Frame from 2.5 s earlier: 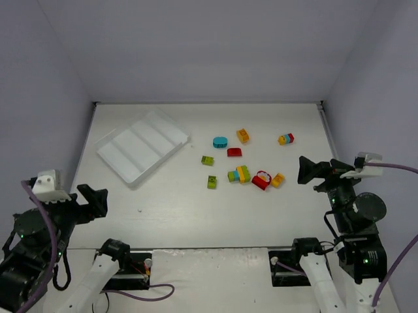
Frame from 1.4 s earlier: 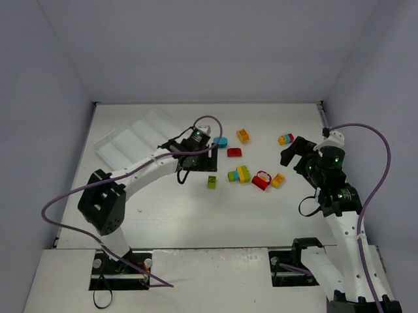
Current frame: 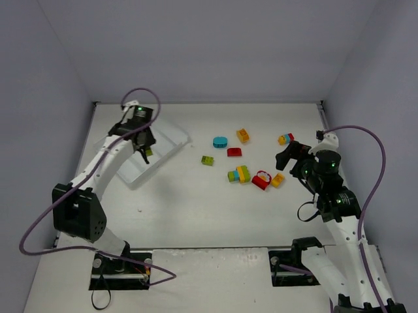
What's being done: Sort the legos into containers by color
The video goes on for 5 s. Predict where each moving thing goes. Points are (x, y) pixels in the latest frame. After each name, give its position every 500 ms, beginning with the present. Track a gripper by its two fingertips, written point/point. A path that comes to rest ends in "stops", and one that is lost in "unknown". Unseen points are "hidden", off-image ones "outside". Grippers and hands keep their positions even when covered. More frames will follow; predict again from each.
lime green square brick: (148, 151) (133, 163) (127, 168) hidden hidden (127, 168) stops
lime green square brick: (207, 160) (207, 160) (207, 160) (207, 160) (207, 159) (207, 157) hidden hidden (112, 156) (114, 157) hidden
robot's left gripper: (142, 145)/(149, 142) (116, 161)/(122, 157) (121, 162)/(136, 153) (187, 156)/(205, 156) (197, 161)/(213, 162) (203, 156)/(212, 157) (186, 159)/(193, 159) (111, 149)/(117, 145) (109, 159)/(116, 154) (117, 149)/(129, 142) (180, 135)/(196, 137)
robot's right gripper: (278, 155)/(302, 161) (276, 158)/(300, 163) (276, 158)/(300, 163) (276, 158)/(300, 163) (274, 160)/(298, 164) (273, 160)/(298, 164) (274, 160)/(299, 164) (274, 161)/(298, 164) stops

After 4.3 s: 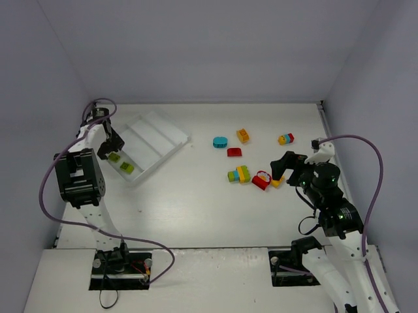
turquoise oval brick: (220, 142) (220, 142) (220, 142) (220, 142) (220, 142) (220, 143) (200, 131) hidden (130, 141) stops
robot's left gripper: (109, 158)/(120, 150) (167, 136)/(184, 134) (199, 137)/(212, 143) (211, 136)/(220, 147) (213, 139)/(220, 150) (216, 142)/(219, 147) (198, 136)/(204, 140) (141, 137)/(150, 136) (125, 145)/(132, 142) (124, 145)/(136, 140) (184, 131)/(197, 136)
robot's right gripper: (272, 163)/(296, 165) (272, 163)/(296, 165) (271, 163)/(296, 165) (267, 165)/(291, 166) (264, 166)/(288, 167) (264, 166)/(288, 167) (263, 167)/(287, 167) (263, 168)/(287, 167) stops

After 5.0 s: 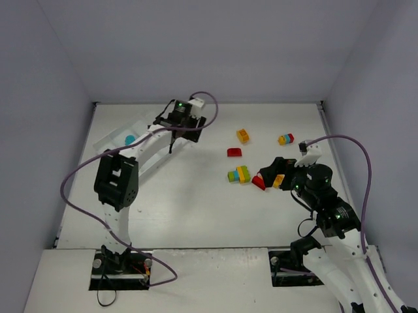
red curved brick: (234, 152) (234, 152) (235, 152) (235, 151) hidden (156, 140) stops
robot's left gripper: (184, 131)/(198, 136) (219, 145)/(227, 156) (228, 149)/(235, 160) (227, 153)/(231, 158) (175, 124)/(182, 125) (149, 135)/(158, 133) (148, 141)/(163, 137) (196, 122)/(213, 119) (222, 136)/(238, 132) (194, 113)/(213, 109) (137, 134)/(157, 133)
robot's right gripper: (261, 169)/(284, 169) (260, 170)/(283, 169) (260, 170)/(283, 169) (259, 170)/(283, 169) (259, 170)/(283, 169) (259, 171)/(283, 169) (259, 171)/(282, 170) (259, 170)/(283, 169) (260, 170)/(284, 169) (249, 150)/(274, 147) (236, 139)/(255, 134)

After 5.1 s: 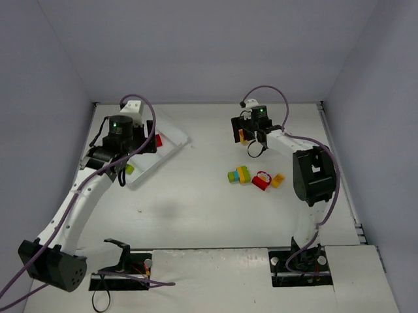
yellow rounded brick: (243, 136) (243, 136) (215, 133) (188, 128) (173, 128) (173, 132) stops
robot's left gripper: (135, 140)/(156, 140) (133, 144)/(154, 146) (130, 143)/(151, 145) (128, 143)/(149, 144) (128, 144)/(149, 144) (129, 144)/(150, 144) (136, 144)/(156, 145) (141, 145)/(160, 147) (142, 146)/(162, 147) (143, 146)/(162, 148) (149, 147)/(168, 149)
robot's right gripper: (235, 136)/(253, 131) (240, 137)/(247, 134) (220, 137)/(225, 134) (184, 126)/(189, 122) (173, 133)/(177, 128) (167, 132)/(177, 120) (205, 125)/(228, 118) (268, 150)/(290, 161) (281, 170)/(295, 179) (278, 174)/(286, 180) (281, 165)/(286, 169)

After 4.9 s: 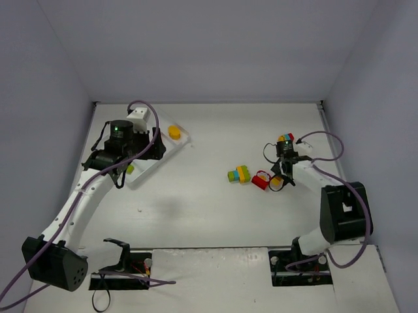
yellow rectangular brick: (278, 179) (278, 158) (262, 156) (253, 155) (250, 153) (221, 142) hidden (159, 123) (158, 125) hidden (158, 125)
robot's left gripper: (146, 147)/(165, 149) (197, 155)/(213, 161) (237, 160)/(254, 168) (238, 150)/(255, 157) (247, 153)/(252, 155) (210, 145)/(215, 146) (166, 115)/(171, 114) (159, 122)/(165, 120) (155, 126)/(168, 123) (148, 105)/(166, 103) (149, 144)/(166, 145)
robot's right gripper: (279, 172)/(285, 176) (279, 146)/(285, 150) (259, 147)/(264, 150) (251, 144)/(256, 148) (251, 144)/(255, 147) (252, 141)/(269, 150) (258, 145)/(277, 153) (260, 150)/(281, 157) (262, 159)/(282, 167) (261, 168)/(281, 177) (257, 169)/(277, 179)

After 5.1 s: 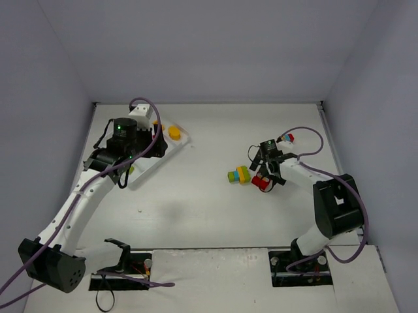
red rectangular brick: (260, 183) (260, 183) (259, 182) (258, 161) (253, 159) (252, 160) (251, 159) (232, 160) (196, 159) (155, 127) (146, 127)
red arched flower brick: (264, 176) (264, 176) hidden hidden (256, 153) (255, 154) (253, 153) (252, 154) (253, 157) (254, 162) (256, 166)
robot's left gripper: (149, 144)/(166, 145) (150, 144)/(167, 145) (154, 144)/(171, 146) (198, 161)/(212, 165) (238, 164)/(253, 170) (240, 157)/(256, 161) (246, 154)/(253, 156) (236, 166)/(243, 167) (187, 151)/(194, 151) (147, 119)/(153, 117) (143, 126)/(149, 123)
robot's right gripper: (256, 169)/(277, 179) (256, 173)/(272, 181) (257, 172)/(270, 179) (258, 143)/(270, 150) (250, 146)/(260, 152) (249, 145)/(258, 151) (248, 144)/(256, 150) (247, 147)/(255, 154) (249, 149)/(258, 156) (249, 156)/(260, 162) (251, 160)/(263, 165)

